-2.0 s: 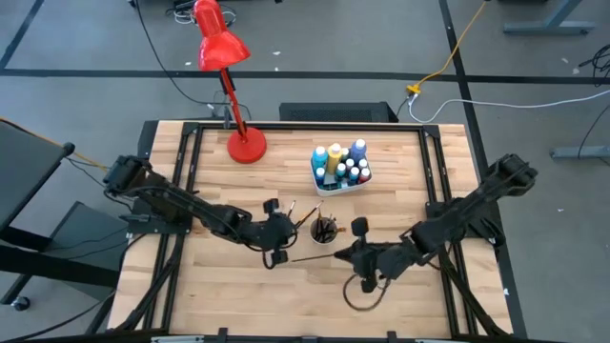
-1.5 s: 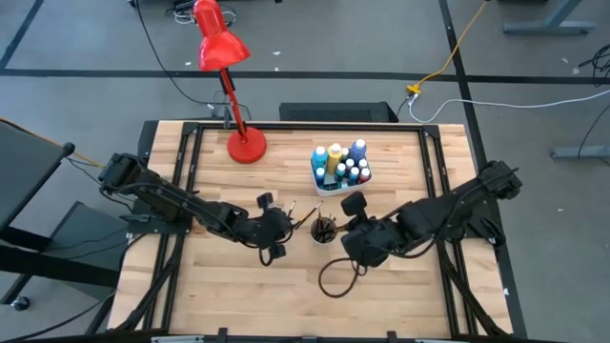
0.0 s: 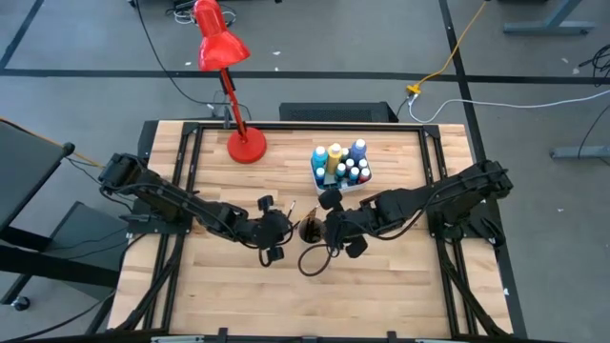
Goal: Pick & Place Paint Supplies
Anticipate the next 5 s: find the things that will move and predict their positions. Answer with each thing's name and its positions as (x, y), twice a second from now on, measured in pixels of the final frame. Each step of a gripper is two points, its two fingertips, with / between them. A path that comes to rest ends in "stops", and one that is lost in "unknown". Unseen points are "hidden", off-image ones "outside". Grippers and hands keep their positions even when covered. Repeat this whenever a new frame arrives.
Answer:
robot's left gripper: (292, 223)/(293, 228) (283, 223)/(286, 230) (285, 205)/(289, 213) (289, 206)/(294, 213) (291, 210)/(291, 211) (286, 204)/(286, 204) (286, 207)/(288, 211) (287, 206)/(290, 212) (287, 206)/(290, 211) (279, 212)/(282, 216) (272, 215)/(275, 219)
robot's right gripper: (326, 225)/(324, 223) (327, 230)/(324, 222) (329, 247)/(327, 239) (328, 249)/(327, 241) (329, 253)/(327, 244) (332, 257)/(331, 249) (319, 270)/(317, 261) (319, 269)/(317, 261) (318, 264)/(316, 256) (317, 267)/(315, 259) (318, 271)/(316, 263)

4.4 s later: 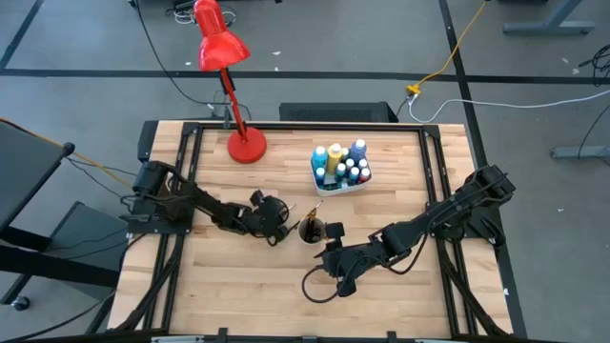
paintbrush with silver ferrule: (278, 216) (276, 215) (276, 214) (276, 218) (277, 224) (279, 233) (281, 242) (283, 245) (287, 247) (300, 248) (328, 226)
robot's left gripper: (281, 210)/(284, 214) (272, 214)/(275, 218) (274, 214)/(277, 218) (276, 216)/(277, 217) (280, 213)/(281, 214) (273, 215)/(273, 217) (279, 246)/(279, 248) (281, 248)/(281, 249) (283, 244)/(284, 249) (284, 239)/(286, 247) (286, 232)/(289, 242)
robot's right gripper: (316, 266)/(315, 258) (318, 271)/(316, 263) (319, 273)/(317, 265) (319, 276)/(317, 267) (315, 277)/(313, 269) (303, 271)/(302, 262) (287, 250)/(287, 240) (286, 249)/(286, 239) (286, 247)/(286, 244) (296, 249)/(296, 248) (324, 221)/(324, 220)

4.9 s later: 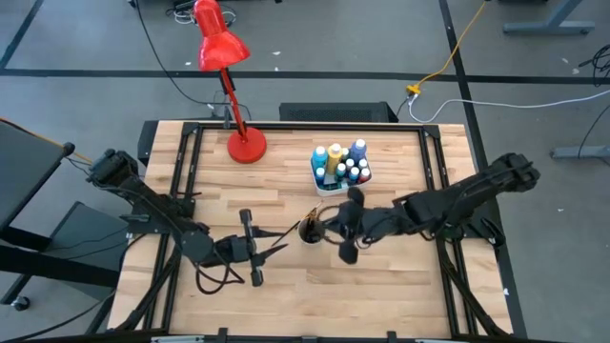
long paintbrush with gold ferrule: (297, 224) (297, 224) (297, 224) (297, 224) (297, 224) (297, 224) (297, 224) (295, 225) (292, 224) (272, 215) (260, 213)
robot's left gripper: (286, 234)/(288, 245) (291, 231)/(293, 241) (291, 231)/(293, 240) (285, 228)/(287, 235) (282, 231)/(285, 235) (283, 233)/(286, 237) (281, 231)/(285, 236) (279, 230)/(280, 232) (279, 231)/(280, 231) (271, 218)/(271, 219) (256, 213)/(257, 214)
robot's right gripper: (320, 227)/(321, 226) (320, 226)/(321, 223) (316, 225)/(317, 220) (306, 240)/(306, 232) (306, 241)/(305, 233) (306, 241)/(305, 233) (305, 241)/(304, 233) (305, 241)/(304, 233) (305, 241)/(304, 233) (301, 241)/(301, 232) (302, 246)/(301, 237)

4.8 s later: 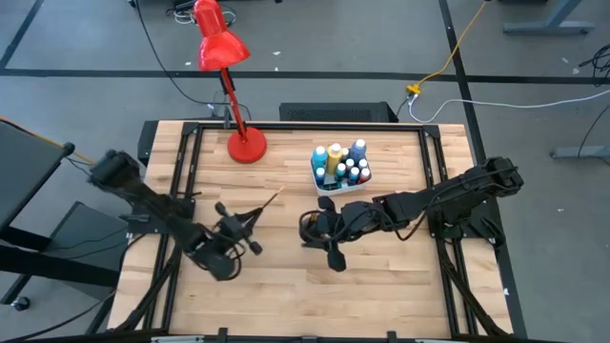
long paintbrush with gold ferrule: (260, 210) (260, 218) (259, 224) (261, 224) (263, 225) (266, 223) (274, 224) (310, 212) (316, 220) (314, 226) (312, 227)
robot's left gripper: (263, 210)/(263, 210) (258, 220)/(258, 221) (260, 224)/(261, 225) (261, 225)/(261, 226) (261, 225)/(262, 226) (262, 226)/(262, 227) (263, 229)/(264, 231) stops
robot's right gripper: (302, 245)/(301, 237) (287, 232)/(287, 223) (273, 225)/(274, 216) (272, 222)/(272, 214) (273, 219)/(274, 211) (271, 217)/(272, 209) (271, 219)/(271, 217) (298, 215)/(298, 213) (321, 213)/(321, 212) (316, 218)/(317, 214) (334, 219)/(334, 210)

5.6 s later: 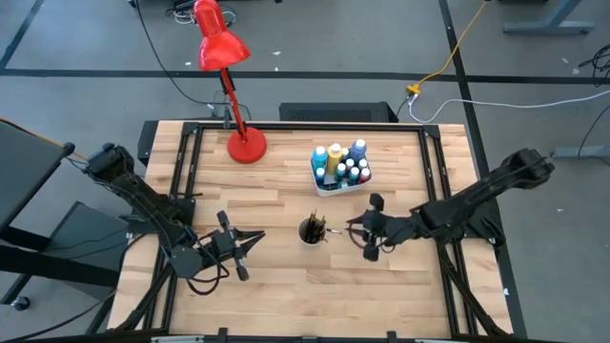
paintbrush with silver ferrule: (322, 228) (322, 228) (322, 228) (322, 228) (335, 223) (366, 216) (388, 216) (401, 221) (411, 225) stops
robot's left gripper: (264, 232)/(265, 234) (268, 225)/(269, 227) (274, 226)/(275, 228) (275, 227)/(276, 230) (276, 233)/(277, 235) (276, 234)/(277, 237) (276, 235)/(277, 237) (276, 235)/(277, 237) (276, 230)/(277, 232) stops
robot's right gripper: (346, 230)/(347, 223) (341, 233)/(342, 227) (331, 237)/(333, 231) (332, 233)/(333, 232) (345, 229)/(345, 228) (364, 212)/(364, 212) (360, 223)/(360, 222) (397, 212)/(402, 206) (406, 216)/(413, 210) (403, 218)/(410, 213) (401, 215)/(402, 214)

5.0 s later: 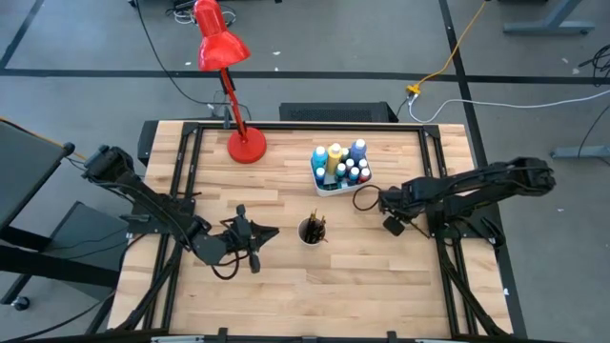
paintbrush with silver ferrule: (412, 223) (397, 215) (397, 203) (417, 191) stops
robot's right gripper: (401, 215)/(402, 214) (366, 216)/(366, 216) (365, 204)/(365, 203) (395, 184)/(404, 177) (407, 177)/(418, 173) (414, 183)/(425, 182) (413, 183)/(424, 181) (417, 181)/(428, 180) (416, 183)/(426, 184) (412, 186)/(423, 185) (406, 180)/(414, 178)

